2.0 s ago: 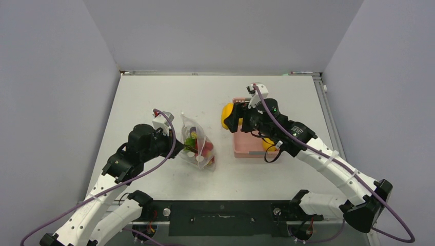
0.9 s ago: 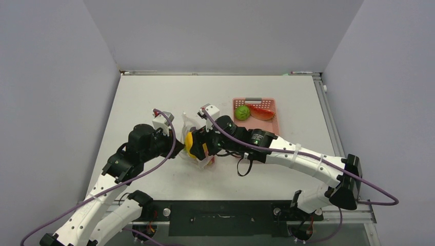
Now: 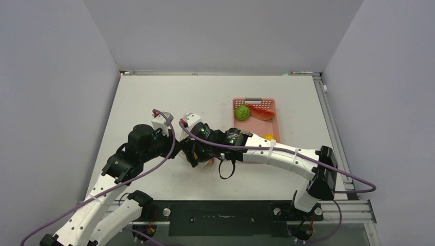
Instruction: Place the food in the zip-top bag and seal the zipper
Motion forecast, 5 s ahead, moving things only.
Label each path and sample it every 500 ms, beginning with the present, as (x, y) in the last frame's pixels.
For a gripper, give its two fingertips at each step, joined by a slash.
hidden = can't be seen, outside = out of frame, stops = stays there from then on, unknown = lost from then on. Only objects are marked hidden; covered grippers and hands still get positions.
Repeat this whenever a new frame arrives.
robot's right gripper: (190, 159)/(203, 148) (194, 160)/(207, 149) (194, 157)/(207, 146) (196, 149)/(211, 139) (191, 150)/(206, 141) (187, 152)/(206, 141) (197, 144)/(217, 134) (210, 145)/(231, 137) (209, 144)/(221, 140) (209, 145)/(214, 144) (210, 145)/(212, 144)

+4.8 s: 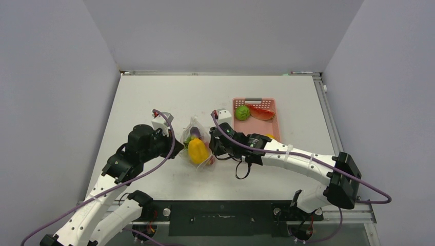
robot's left gripper: (183, 145)/(183, 145) (182, 145)/(183, 145) (182, 136)/(183, 136) (182, 143)/(183, 143) stops
robot's right gripper: (210, 146)/(212, 145) (207, 135)/(208, 135) (209, 133)/(211, 133) (213, 138)/(215, 137) (215, 128)/(224, 125) (225, 121)/(247, 117) (244, 122)/(266, 122) (243, 121)/(263, 122) (241, 115)/(260, 121) (239, 109)/(254, 116) (238, 111)/(251, 118)

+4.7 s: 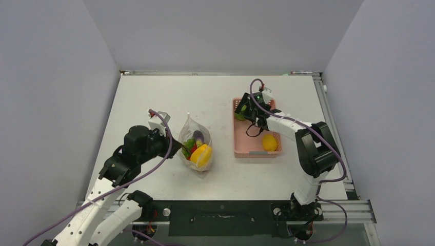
round green fruit: (242, 113) (243, 113) (244, 113) (241, 113) (238, 113) (226, 115) (200, 125) (191, 134) (189, 138) stops
robot's right gripper: (237, 110)/(253, 117) (240, 111)/(248, 116) (241, 112)/(250, 117) (245, 109)/(254, 114) (243, 110)/(254, 113) (224, 117)/(236, 116) (192, 131)/(204, 124) (189, 138)/(201, 131) (189, 140)/(201, 133) (185, 141)/(203, 129) (194, 134)/(213, 124)

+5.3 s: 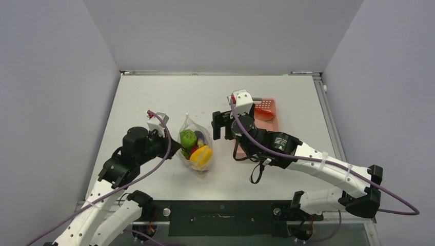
yellow lemon: hidden hidden hidden hidden (270, 143) (270, 143) hidden (235, 119) (222, 122) (198, 127) hidden
robot's right gripper: (213, 122)/(235, 116) (240, 128)/(261, 126) (249, 141)/(268, 138) (256, 142)/(275, 139) (259, 142)/(277, 139) (262, 143)/(275, 141) (260, 138)/(272, 137) (239, 123)/(252, 121) (219, 123)/(231, 119) (193, 132)/(205, 125) (185, 136)/(197, 128)

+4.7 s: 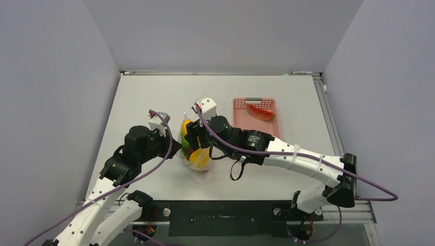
yellow lemon: (189, 130) hidden hidden (188, 145) (188, 145) (188, 145) (189, 143) (190, 148) stops
robot's left gripper: (181, 144)/(181, 145) (181, 144)/(181, 145) (181, 144)/(181, 145) (181, 144)/(181, 145) (181, 144)/(181, 145) (181, 144)/(182, 145) (177, 135)/(178, 135) (179, 144)/(180, 145) stops
robot's right gripper: (187, 136)/(199, 128) (187, 136)/(200, 128) (186, 137)/(206, 125) (191, 131)/(212, 121) (205, 128)/(218, 123) (208, 129)/(210, 128) (207, 122)/(209, 121) (212, 128)/(214, 127) (212, 121)/(226, 117) (240, 107)/(258, 105) (253, 109)/(270, 108)

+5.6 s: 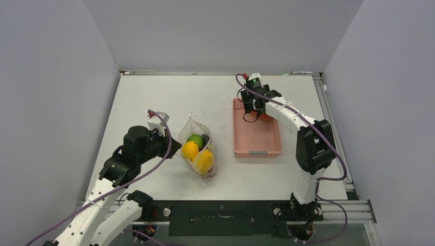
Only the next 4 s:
red watermelon slice: (260, 112) (260, 112) (260, 114) (259, 115) (249, 114) (231, 112) (213, 110) (198, 118) (190, 123)
robot's right gripper: (252, 109)/(266, 105) (252, 111)/(263, 107) (253, 113)/(262, 110) (256, 112)/(259, 111) (251, 108)/(254, 107) (235, 101)/(238, 100) (211, 107)/(215, 105) (196, 115)/(200, 113) (187, 120)/(191, 118)

